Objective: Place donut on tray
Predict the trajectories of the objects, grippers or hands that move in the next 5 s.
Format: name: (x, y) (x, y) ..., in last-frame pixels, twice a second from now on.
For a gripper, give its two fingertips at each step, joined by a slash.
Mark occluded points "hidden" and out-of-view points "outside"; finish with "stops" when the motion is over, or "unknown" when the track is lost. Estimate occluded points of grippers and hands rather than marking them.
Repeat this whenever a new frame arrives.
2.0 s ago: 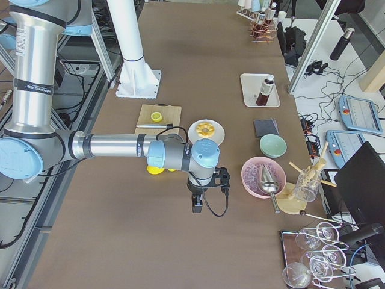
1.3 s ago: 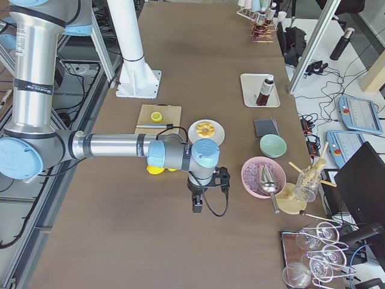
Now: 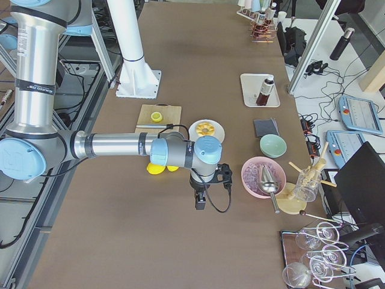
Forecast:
white round plate: (206, 133) (206, 133) (206, 133) (206, 133) (206, 133) (206, 133) (206, 133) (206, 133) (206, 132) (212, 114) (215, 90)
robot's left gripper: outside outside outside outside outside outside/(226, 2) outside/(227, 2) outside/(226, 2) (227, 0)/(225, 3) (227, 0)/(225, 3) (228, 4)/(228, 6)
robot's right gripper: (196, 185)/(198, 206) (204, 177)/(210, 196) (205, 175)/(211, 194) (208, 169)/(215, 187) (213, 150)/(219, 166) (209, 139)/(213, 154) (206, 140)/(206, 153) (203, 147)/(203, 158) (203, 146)/(203, 147) (207, 132)/(207, 133) (213, 99)/(213, 100)

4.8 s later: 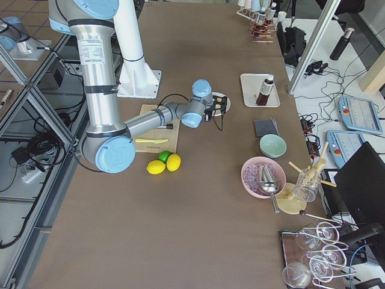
white round plate: (215, 104) (216, 74) (217, 48) (219, 46) (220, 44) (221, 43) (222, 43) stops
robot's left gripper: (227, 1)/(226, 3) (229, 9)/(229, 11) (228, 22)/(229, 22) (224, 30)/(225, 32) (223, 33)/(224, 34) (221, 36)/(221, 36) (220, 36)/(220, 37) stops
robot's right gripper: (211, 117)/(211, 117) (213, 78)/(213, 78) (209, 55)/(209, 56) (209, 52)/(209, 52) (210, 51)/(210, 52) (213, 51)/(213, 51) (214, 51)/(214, 51) (215, 51)/(214, 51) (214, 50)/(214, 51) (215, 48)/(212, 53) (216, 41)/(211, 52)

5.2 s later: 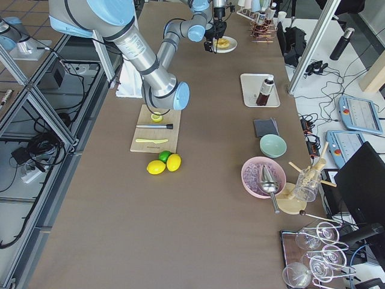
yellow donut: (222, 43) (236, 49) (249, 55) (258, 62) (260, 71) (260, 79) (259, 80) stops
white round plate: (224, 45) (238, 51) (252, 57) (261, 65) (262, 73) (263, 81) (262, 82) stops
robot's left gripper: (220, 39)/(220, 39) (234, 44)/(234, 44) (248, 51)/(248, 52) (254, 61)/(255, 61) (255, 68)/(256, 68) (253, 72)/(254, 73) (247, 59)/(250, 62) (237, 31)/(239, 35) outside/(232, 5) outside outside
robot's right gripper: (216, 40)/(211, 52) (218, 50)/(215, 63) (223, 70)/(224, 83) (228, 106)/(232, 120) (222, 155)/(228, 172) (212, 181)/(219, 200) (209, 185)/(216, 205) (209, 186)/(215, 206) (207, 187)/(212, 208) stops

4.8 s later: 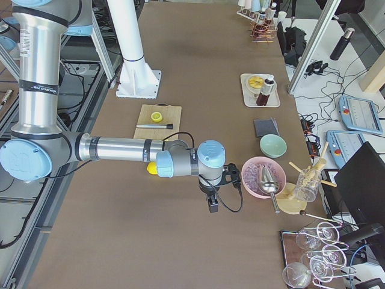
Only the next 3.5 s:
robot's right gripper: (206, 188)/(211, 208) (204, 189)/(209, 209) (201, 191)/(206, 212) (200, 192)/(204, 212) (199, 192)/(204, 212) (199, 192)/(204, 213) (198, 193)/(203, 214) (197, 194)/(201, 215)

